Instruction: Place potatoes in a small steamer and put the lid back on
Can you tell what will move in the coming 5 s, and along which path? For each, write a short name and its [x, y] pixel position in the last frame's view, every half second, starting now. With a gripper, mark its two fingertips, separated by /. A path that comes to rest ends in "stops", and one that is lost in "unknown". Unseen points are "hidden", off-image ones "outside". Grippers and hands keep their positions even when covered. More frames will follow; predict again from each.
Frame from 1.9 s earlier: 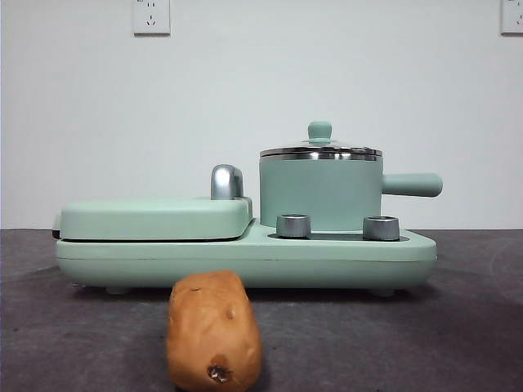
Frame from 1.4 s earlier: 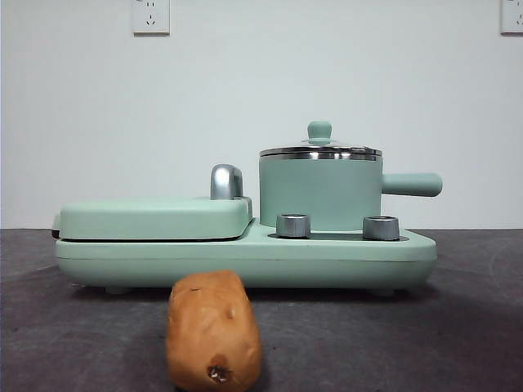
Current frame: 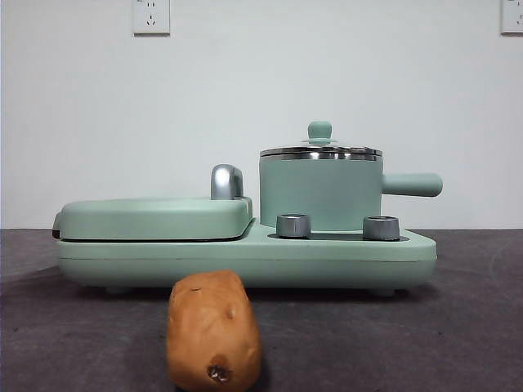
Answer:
glass lid with green knob: [320, 145] [320, 145] [320, 145] [320, 145] [320, 145] [320, 145] [316, 132] [260, 69] [187, 44] [149, 47] [136, 48]
left gripper: outside [99, 21]/[116, 0] [179, 42]/[213, 6] [269, 69]/[319, 32] [299, 118]/[351, 103] [304, 140]/[344, 133] [306, 121]/[330, 118] [250, 54]/[274, 51] [179, 26]/[204, 27] [143, 29]/[168, 31] [131, 30]/[156, 33]
right gripper: outside outside outside outside outside outside outside [409, 0]/[479, 54] [292, 30]/[386, 111] [179, 158]/[303, 206] [137, 299]/[281, 305]

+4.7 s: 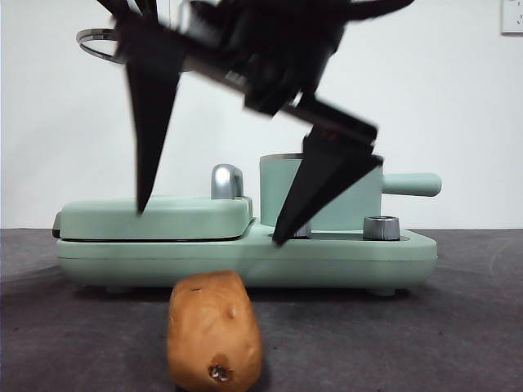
orange-brown potato: [213, 332] [214, 332] [230, 323] [231, 213] [271, 101] [318, 90] [316, 145] hidden hidden hidden hidden
right gripper: [140, 214]/[276, 244] [136, 349]/[283, 341] [180, 342]/[279, 323] [199, 227]/[268, 211] [249, 106]/[299, 100] [302, 96]/[342, 91] [302, 148]/[339, 146] [303, 176]/[337, 174] [295, 156]/[340, 158] [323, 77]/[372, 84] outside

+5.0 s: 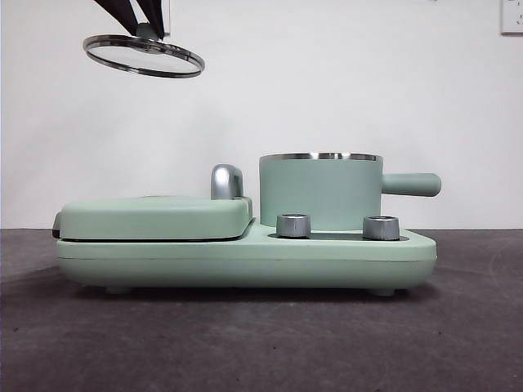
glass lid with green knob: [144, 54] [172, 50] [216, 41] [260, 63] [297, 97] [320, 127] [319, 141] [316, 143] [318, 144] stops
left gripper: [136, 36]/[162, 39] [163, 30]/[189, 33] [206, 20]/[233, 22] [250, 42]/[277, 43] [286, 81]/[312, 79] [308, 114]/[334, 111] [307, 130]/[332, 126] [305, 133]/[330, 130] [308, 135]/[332, 132] [309, 137]/[334, 134] [294, 143]/[341, 138]

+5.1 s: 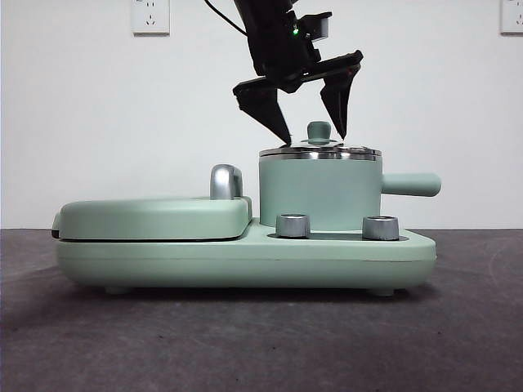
left gripper: [289, 145]/[343, 139] [212, 19]/[266, 0] outside outside outside outside outside outside outside outside outside

